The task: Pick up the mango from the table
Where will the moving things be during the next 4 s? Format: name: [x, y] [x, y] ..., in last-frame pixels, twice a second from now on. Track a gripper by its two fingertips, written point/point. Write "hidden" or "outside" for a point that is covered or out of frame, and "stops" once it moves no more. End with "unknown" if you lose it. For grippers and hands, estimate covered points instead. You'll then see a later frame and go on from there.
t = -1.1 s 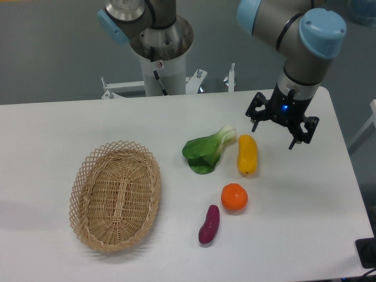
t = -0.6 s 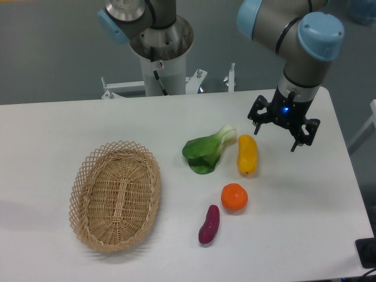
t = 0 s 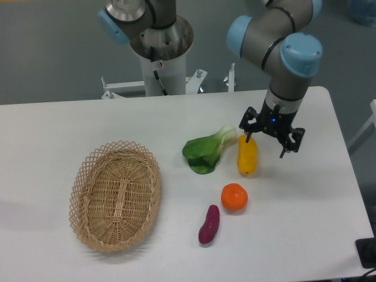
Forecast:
yellow mango: [247, 155] [247, 155] [247, 155] [247, 155] [247, 155] [252, 157] [257, 160] [235, 176] [214, 192]
gripper: [281, 155]/[250, 141] [278, 157]/[248, 146] [263, 159]/[234, 151] [263, 165]/[234, 157] [264, 162]/[235, 154] [259, 163]/[242, 158] [267, 167]/[250, 163] [259, 177]/[240, 174] [226, 195]/[204, 194]

